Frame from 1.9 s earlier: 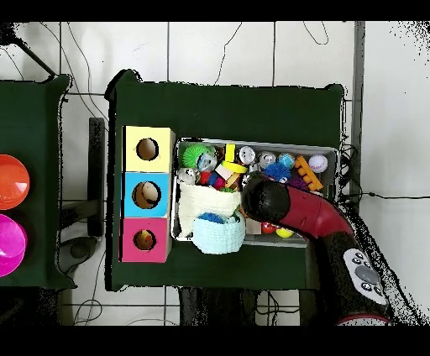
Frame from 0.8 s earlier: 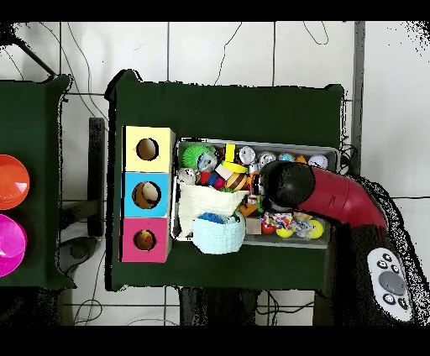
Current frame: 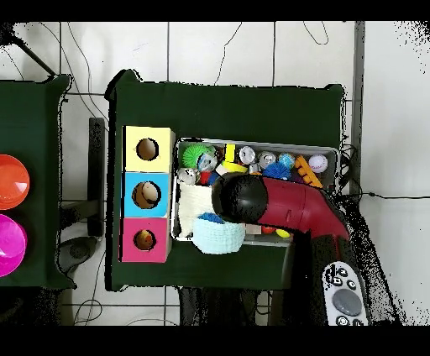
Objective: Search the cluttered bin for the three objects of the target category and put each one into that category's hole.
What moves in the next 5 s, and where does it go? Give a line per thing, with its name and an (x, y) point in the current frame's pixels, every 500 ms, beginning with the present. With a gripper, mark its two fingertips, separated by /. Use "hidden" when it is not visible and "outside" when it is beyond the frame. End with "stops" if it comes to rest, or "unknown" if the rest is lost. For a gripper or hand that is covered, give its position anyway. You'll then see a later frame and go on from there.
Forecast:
gripper: (238, 185)/(252, 183) (234, 184)/(248, 183) (221, 184)/(235, 182) (212, 182)/(220, 180) (216, 178)/(216, 178) (210, 178)/(210, 178) (203, 186)/(203, 186) (201, 189)/(201, 189) (197, 191)/(197, 191) (196, 190)/(196, 190) (202, 189)/(202, 189)

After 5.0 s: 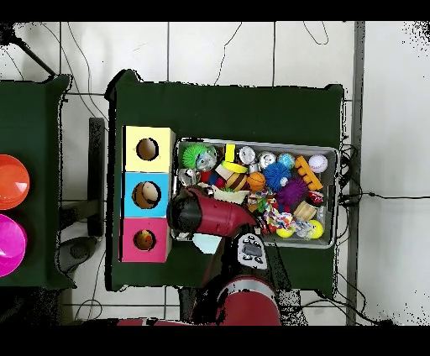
cream cloth: (207, 205) (208, 206) (210, 206) (213, 206) (217, 206) (220, 206) (224, 205) (232, 205) (239, 204) (243, 204) (250, 202)
small orange basketball: (256, 181) (256, 181) (256, 181) (258, 181) (263, 179) (265, 177) (266, 176) (267, 175) stops
blue spiky ball: (277, 175) (277, 175) (277, 175) (279, 176) (282, 176) (284, 176) (285, 176) (287, 176) (289, 174) stops
gripper: (202, 189)/(202, 189) (211, 187)/(211, 187) (218, 193)/(218, 193) (227, 192)/(227, 192) (237, 191)/(237, 191) (241, 190)/(241, 190) (245, 191)/(245, 191) (256, 191)/(256, 191) (265, 191)/(265, 191) (268, 191)/(268, 191) (274, 194)/(274, 194)

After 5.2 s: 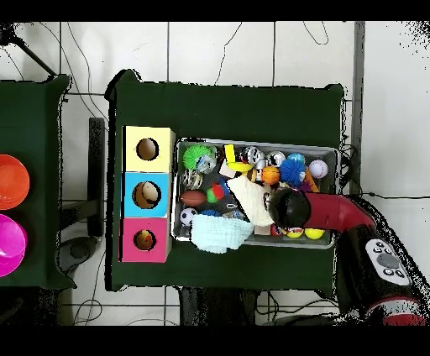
small brown teddy bear: hidden (244, 203) (229, 205) (229, 205) (229, 205) (229, 205) (229, 205) (229, 205) (229, 205) (229, 205) hidden
cream cloth: (253, 200) (271, 200) (285, 199) (292, 201) (286, 201) stops
gripper: (278, 197)/(278, 197) (299, 206)/(299, 206) (317, 208)/(317, 208) (326, 207)/(326, 207) (314, 198)/(314, 198) (294, 193)/(294, 193) (283, 191)/(283, 191) (262, 191)/(262, 191) (244, 194)/(244, 194) (247, 199)/(247, 199) (246, 203)/(246, 203)

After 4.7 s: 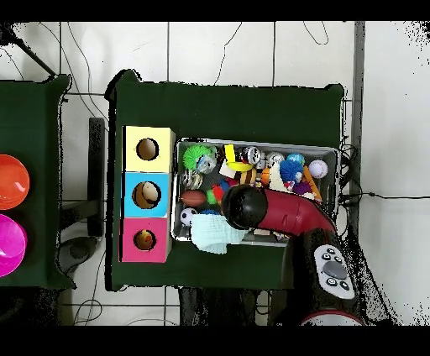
gripper: (248, 200)/(248, 200) (243, 204)/(243, 204) (244, 204)/(244, 204) (245, 196)/(256, 203) (245, 192)/(256, 198) (236, 190)/(247, 197) (228, 188)/(239, 195) (230, 194)/(241, 201) (230, 200)/(241, 206) stops

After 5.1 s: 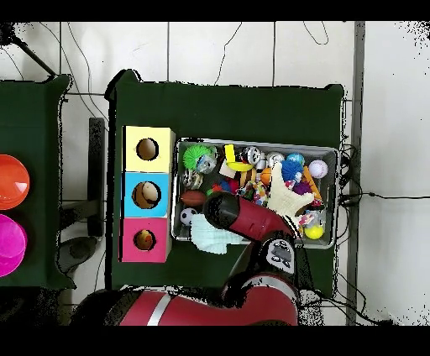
gripper: (232, 201)/(242, 208) (232, 199)/(242, 206) (236, 201)/(238, 202) (235, 198)/(237, 200) (236, 200)/(238, 202) (237, 196)/(239, 198) (237, 194)/(239, 196) (233, 195)/(235, 197) (226, 195)/(229, 196) (219, 199)/(221, 201) (206, 202)/(208, 204)

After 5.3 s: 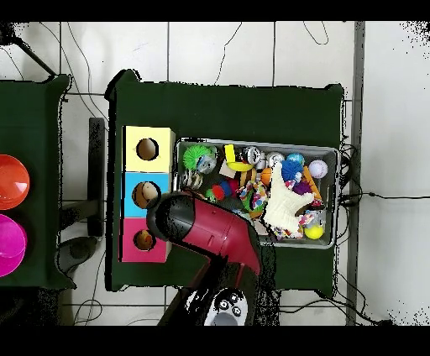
gripper: (203, 203)/(205, 205) (196, 210)/(198, 212) (191, 215)/(193, 217) (187, 214)/(189, 216) (184, 213)/(186, 215) (181, 216)/(183, 218) (174, 218)/(176, 220) (167, 221)/(169, 223) (167, 222)/(169, 224) (171, 235)/(172, 237) (171, 244)/(173, 246)

